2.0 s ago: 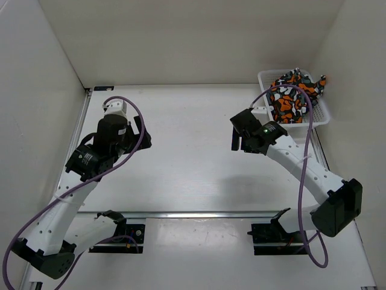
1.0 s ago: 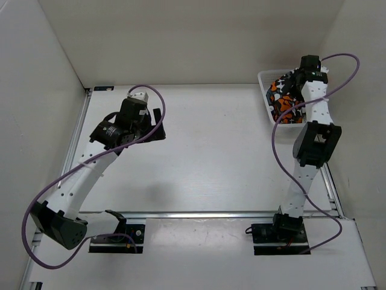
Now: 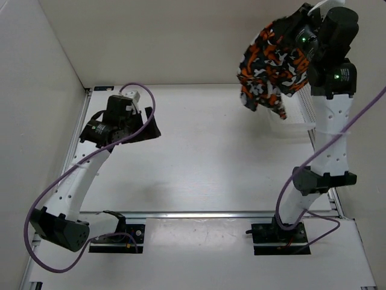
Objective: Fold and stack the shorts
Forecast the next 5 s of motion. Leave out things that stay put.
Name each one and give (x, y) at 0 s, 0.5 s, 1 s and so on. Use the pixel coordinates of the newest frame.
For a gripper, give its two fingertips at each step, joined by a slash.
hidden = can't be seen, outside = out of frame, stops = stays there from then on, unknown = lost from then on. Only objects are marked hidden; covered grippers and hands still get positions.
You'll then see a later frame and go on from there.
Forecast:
orange camouflage shorts: (273, 65) (202, 142) (204, 146) (212, 146) (231, 146) (238, 145) (240, 144) (225, 128) (191, 115) (193, 159) (192, 158)
robot's left gripper: (140, 137)/(160, 133) (110, 130)/(131, 122) (145, 164)/(163, 158) (178, 166)/(185, 165) (218, 147)/(236, 153) (185, 159)/(203, 158) (198, 152)/(207, 152) (196, 125)/(196, 125) (158, 93)/(177, 90) (147, 145)/(165, 142) (145, 191)/(161, 183)
robot's right gripper: (274, 23)/(274, 23) (231, 120)/(238, 121) (229, 138)/(243, 141) (234, 145)/(251, 150) (265, 134)/(282, 142) (242, 175)/(256, 187) (241, 177)/(245, 184) (243, 123)/(243, 123) (254, 108)/(254, 108) (242, 142)/(258, 148) (248, 161)/(263, 169)

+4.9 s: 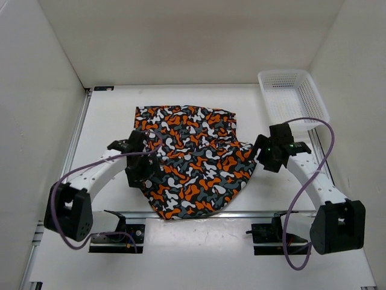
orange camouflage shorts: (193, 159) (191, 155) (183, 135) (184, 135) (185, 133) (190, 125) (189, 137) stops
robot's left gripper: (144, 187)/(162, 179) (156, 174)/(156, 174) (132, 128)/(149, 120) (135, 182)/(150, 170) (146, 164)/(147, 163) (136, 126)/(143, 122) (127, 157)/(139, 150) (143, 193)/(154, 186) (146, 147)/(146, 147) (130, 162)/(146, 152) (148, 178)/(148, 178)
robot's right gripper: (248, 159)/(263, 167) (248, 157)/(262, 166) (248, 155)/(261, 164) (233, 160)/(244, 171) (230, 154)/(230, 154) (239, 143)/(239, 143) (242, 152)/(242, 152) (242, 155)/(242, 155) (242, 153)/(242, 153) stops

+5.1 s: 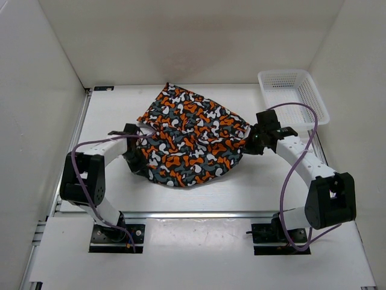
orange camouflage shorts: (191, 138) (191, 123) (192, 140) (192, 144) (195, 142) (193, 135) (192, 132) (194, 131) (197, 150) stops
robot's left gripper: (148, 176)/(148, 176) (137, 124)/(137, 124) (135, 129)/(147, 123) (142, 183)/(155, 175) (156, 189)/(156, 189) (152, 149)/(152, 149) (148, 142)/(148, 142) (140, 132)/(140, 132) (137, 160)/(147, 155) (133, 183)/(138, 179) (140, 199)/(148, 193)
robot's right gripper: (242, 151)/(242, 151) (247, 130)/(247, 130) (244, 140)/(244, 140) (244, 141)/(244, 141) (246, 144)/(246, 144) (246, 145)/(246, 145) (244, 143)/(244, 143) (246, 142)/(246, 142) (244, 174)/(258, 180) (248, 184)/(259, 190) (247, 183)/(256, 190)

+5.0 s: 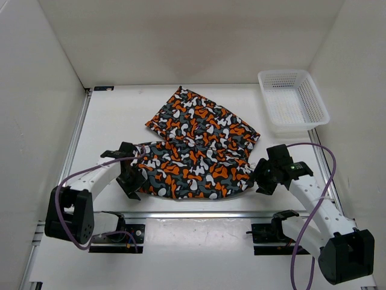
orange camouflage shorts: (197, 150) (198, 149) (199, 147) (200, 146) (195, 140) stops
robot's left gripper: (140, 199)/(148, 192) (140, 193)/(147, 187) (145, 182)/(145, 182) (146, 170)/(146, 170) stops
robot's right gripper: (247, 183)/(256, 190) (247, 182)/(256, 189) (247, 181)/(257, 189) (240, 187)/(247, 194) (237, 175)/(246, 183) (243, 166)/(254, 174) (246, 180)/(251, 184) (238, 175)/(245, 180) (235, 165)/(243, 171) (237, 161)/(242, 166) (237, 165)/(243, 170)

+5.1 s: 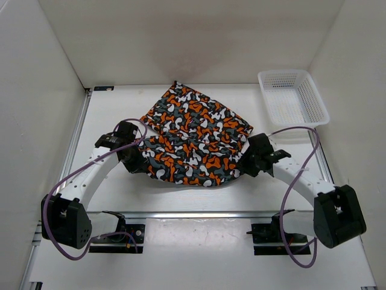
orange camouflage shorts: (194, 138) (194, 138) (194, 137) (193, 135) (188, 131) (188, 124) (185, 139) (180, 152) (187, 150) (187, 145) (193, 158)
robot's left gripper: (146, 170)/(146, 170) (146, 170)/(146, 170) (146, 169)/(146, 169) (146, 169)/(146, 169) (146, 167)/(146, 167) (135, 125)/(135, 125) (92, 96)/(92, 96) (100, 77)/(100, 77) (145, 86)/(145, 86) (144, 94)/(144, 94) (148, 155)/(148, 155)
robot's right gripper: (237, 165)/(244, 170) (242, 173)/(249, 180) (237, 171)/(244, 177) (232, 163)/(240, 169) (234, 159)/(234, 159) (254, 136)/(254, 136) (284, 108)/(284, 108) (278, 112)/(278, 112) (244, 117)/(244, 117) (243, 111)/(243, 111) (255, 153)/(255, 153)

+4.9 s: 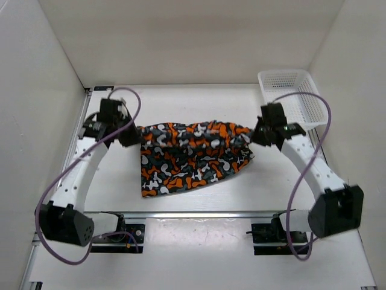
orange camouflage shorts: (192, 155) (199, 167) (199, 168) (200, 170) (200, 172) (200, 172) (194, 171) (190, 171) (189, 172) (187, 171) (196, 166)
robot's left gripper: (144, 140)/(144, 140) (155, 178)/(155, 178) (154, 179)/(171, 172) (164, 182)/(164, 182) (168, 190)/(168, 190) (170, 171)/(170, 171) (163, 167)/(163, 167) (152, 157)/(152, 157) (151, 156)/(151, 156) (151, 155)/(151, 155) (142, 166)/(142, 166)
robot's right gripper: (252, 140)/(252, 140) (261, 175)/(261, 175) (256, 168)/(271, 176) (248, 162)/(248, 162) (244, 168)/(252, 171) (253, 152)/(268, 156) (241, 159)/(256, 164) (244, 156)/(263, 162) (245, 171)/(260, 178) (246, 167)/(248, 167) (255, 157)/(255, 157)

